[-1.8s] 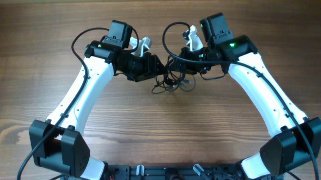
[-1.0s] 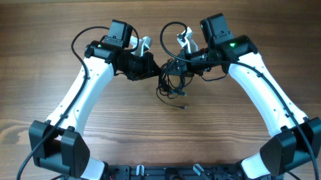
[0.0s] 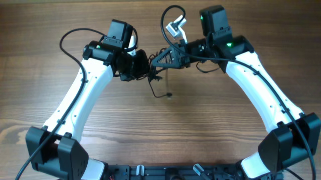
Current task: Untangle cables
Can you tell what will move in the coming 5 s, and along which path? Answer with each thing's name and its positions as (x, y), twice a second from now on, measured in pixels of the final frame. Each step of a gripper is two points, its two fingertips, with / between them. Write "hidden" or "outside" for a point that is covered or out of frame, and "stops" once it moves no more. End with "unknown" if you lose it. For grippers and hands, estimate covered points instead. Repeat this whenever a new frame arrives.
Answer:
tangled black cables: (156, 71) (151, 64) (157, 72) (152, 75) (147, 78) (172, 71) (171, 72) (169, 73) (171, 73) (171, 76) (175, 79)
robot's left gripper: (147, 71)/(147, 71) (138, 70)/(138, 70) (140, 73)/(140, 73) (143, 70)/(143, 70) (141, 67)/(141, 67) (168, 59)/(168, 59) (169, 60)/(169, 60) (169, 60)/(169, 59) (170, 60)/(170, 60) (164, 65)/(164, 65) (140, 73)/(140, 73)
robot's right gripper: (153, 63)/(153, 63) (152, 55)/(152, 55) (178, 61)/(178, 61) (197, 68)/(198, 68) (193, 65)/(204, 70) (175, 68)/(195, 71) (180, 69)/(190, 71) (175, 72)/(182, 73) (177, 72)/(181, 72) (178, 72)/(178, 72) (197, 53)/(197, 53)

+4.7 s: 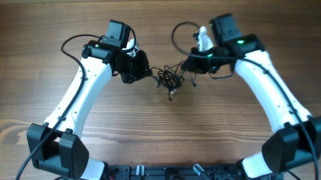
tangled black cables: (171, 78) (178, 80) (186, 82) (187, 82) (186, 83) (186, 84) (181, 83) (170, 69) (160, 79) (163, 82) (186, 74)
robot's left gripper: (150, 73)/(150, 73) (132, 75)/(132, 75) (149, 70)/(164, 58) (164, 73)/(177, 62) (170, 77)/(182, 71) (171, 77)/(173, 76) (161, 81)/(161, 81) (145, 80)/(145, 80) (142, 79)/(142, 79) (141, 74)/(141, 74) (182, 58)/(182, 58)
robot's right gripper: (183, 66)/(183, 66) (211, 47)/(211, 47) (198, 55)/(198, 55) (186, 60)/(186, 60) (183, 56)/(183, 56) (183, 56)/(183, 56) (187, 54)/(187, 54) (206, 44)/(206, 44) (236, 63)/(236, 63) (237, 59)/(244, 65) (200, 61)/(222, 70)

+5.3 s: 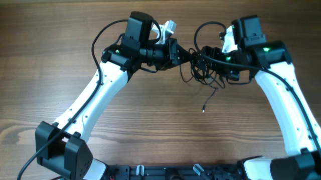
tangled black cables: (202, 70) (199, 70) (187, 70) (179, 68) (184, 68) (187, 69) (177, 77) (174, 82) (179, 80) (183, 78) (183, 80)
robot's left gripper: (192, 58)/(192, 58) (190, 60)/(190, 60) (161, 76)/(161, 76) (154, 75)/(154, 75) (166, 63)/(166, 63) (168, 62)/(168, 62) (162, 67)/(163, 67) (175, 65)/(175, 65) (186, 60)/(186, 60) stops
robot's right gripper: (195, 64)/(215, 71) (202, 70)/(202, 70) (193, 72)/(193, 72) (179, 63)/(179, 64) (185, 65)/(185, 65) (198, 68)/(199, 68) (188, 65)/(202, 70) (193, 63)/(211, 70) (188, 67)/(207, 72) (189, 66)/(198, 68) (189, 70)/(196, 72)

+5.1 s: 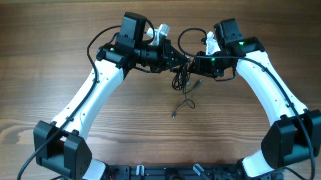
tangled black cables: (183, 80) (185, 85) (177, 66) (175, 74) (144, 83) (127, 86) (165, 81) (176, 64) (167, 64) (162, 64) (159, 65)
robot's left gripper: (186, 61)/(186, 60) (170, 73)/(170, 73) (143, 77)/(143, 77) (138, 78)/(139, 78) (106, 79)/(106, 79) (110, 73)/(110, 73) (171, 57)/(171, 57) (177, 42)/(177, 42) stops
robot's right gripper: (189, 70)/(195, 72) (190, 72)/(190, 72) (211, 55)/(211, 55) (245, 64)/(245, 64) (263, 65)/(263, 65) (246, 59)/(255, 65) (196, 68)/(212, 74) (185, 71)/(203, 77) (174, 66)/(192, 73) (162, 62)/(181, 69) (161, 66)/(162, 66)

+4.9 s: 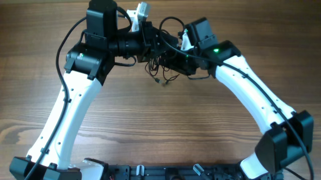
tangled black cables: (159, 64) (161, 69) (159, 71) (134, 89) (147, 84) (159, 86) (162, 88) (159, 91) (154, 90) (148, 86) (156, 87)
robot's left gripper: (177, 41)/(177, 41) (161, 47)/(161, 47) (116, 72)/(116, 72) (109, 84)/(109, 84) (147, 68)/(147, 68) (169, 59)/(169, 59) (169, 58)/(169, 58) (169, 57)/(169, 57) (167, 54)/(167, 54) (166, 53)/(166, 53) (159, 55)/(159, 55)
robot's right gripper: (160, 63)/(168, 66) (166, 73)/(167, 73) (179, 69)/(179, 70) (209, 55)/(209, 56) (199, 62)/(212, 66) (181, 68)/(199, 74) (160, 77)/(176, 77) (156, 78)/(171, 78) (155, 84)/(170, 83) (152, 81)/(158, 81) (166, 83)/(166, 83)

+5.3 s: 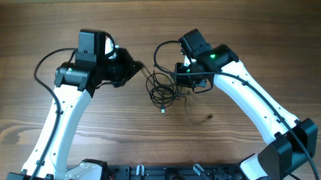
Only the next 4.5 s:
tangled black cables: (165, 91) (155, 83) (154, 76) (141, 83) (108, 100) (100, 102) (116, 98) (126, 95) (137, 91) (146, 84)
robot's left gripper: (140, 66)/(140, 66) (107, 83)/(107, 83) (99, 84)/(99, 84) (79, 92)/(79, 92) (40, 111)/(40, 110) (73, 84)/(73, 84) (132, 55)/(132, 55) (130, 49)/(130, 49) (131, 50)/(131, 50) (134, 41)/(134, 41)
robot's right gripper: (179, 82)/(179, 82) (188, 64)/(189, 64) (257, 57)/(257, 57) (284, 67)/(284, 67) outside (288, 56)/(303, 76) (243, 57)/(262, 71) (211, 69)/(233, 78) (190, 76)/(212, 80) (189, 76)/(212, 80)

